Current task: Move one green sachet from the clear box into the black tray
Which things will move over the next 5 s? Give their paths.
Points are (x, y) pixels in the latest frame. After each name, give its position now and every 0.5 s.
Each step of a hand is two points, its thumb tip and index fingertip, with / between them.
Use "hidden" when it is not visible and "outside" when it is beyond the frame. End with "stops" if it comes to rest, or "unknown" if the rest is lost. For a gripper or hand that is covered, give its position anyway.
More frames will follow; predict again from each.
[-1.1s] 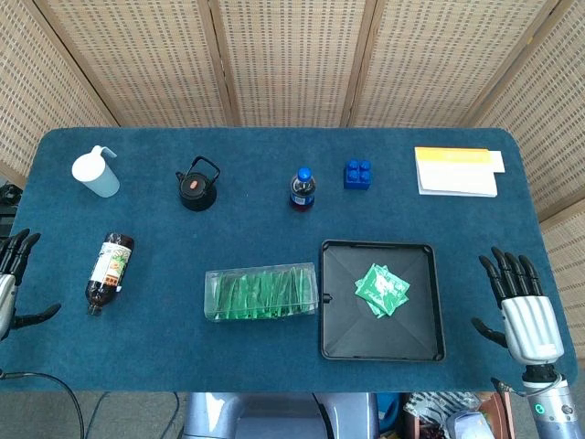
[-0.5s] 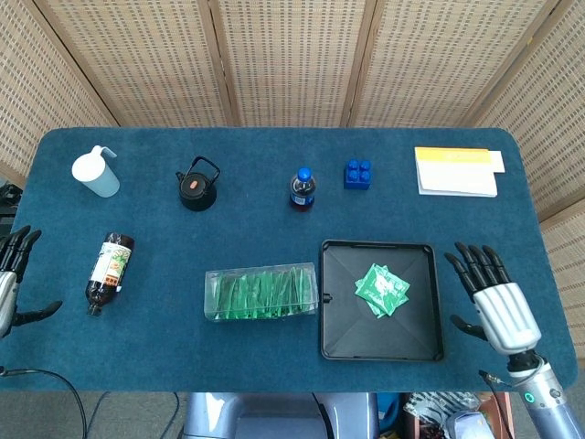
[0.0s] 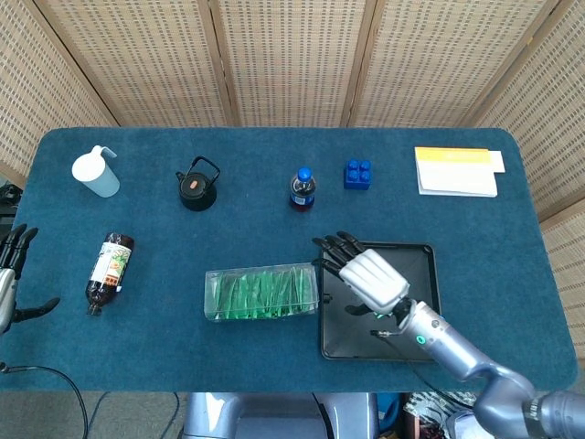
clear plastic box lid: (261, 289) (261, 289) (260, 288) (255, 278) (253, 258) (255, 246) stops
left robot hand: (58, 299)/(37, 230) (57, 299)/(35, 230) (56, 298)/(32, 229) (54, 297)/(29, 227) (50, 296)/(22, 225) (50, 294)/(22, 224) (52, 296)/(27, 225) (56, 297)/(32, 226) (58, 297)/(35, 227) stops
right robot hand: (346, 309)/(313, 262) (293, 321)/(256, 280) (278, 312)/(248, 276) (269, 290)/(248, 265) (259, 262)/(243, 237) (252, 246)/(237, 223) (256, 260)/(239, 239) (265, 288)/(247, 270) (271, 301)/(255, 285) (273, 301)/(259, 287) (272, 298)/(261, 285)

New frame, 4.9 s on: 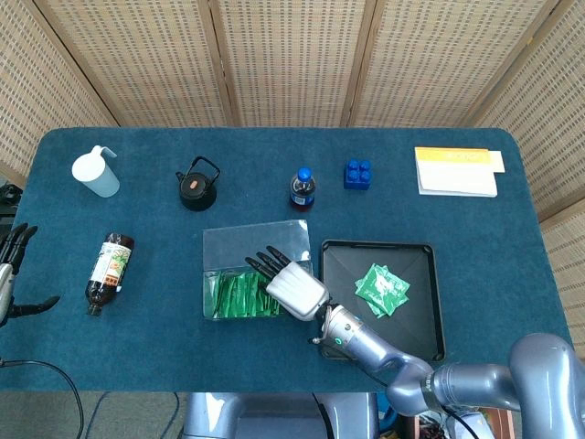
green sachet: hidden hidden hidden hidden hidden hidden (277, 288) (278, 282) (301, 265) (354, 276) (379, 300)
right robot hand: (272, 299)/(261, 286) (271, 294)/(261, 282) (270, 290)/(262, 281) (269, 289)/(262, 282) (269, 287)/(264, 280) (268, 285)/(264, 279) (266, 280)/(264, 275) (265, 271)/(263, 266) (298, 255)/(297, 250) (358, 265)/(355, 257) (394, 294)/(383, 267)

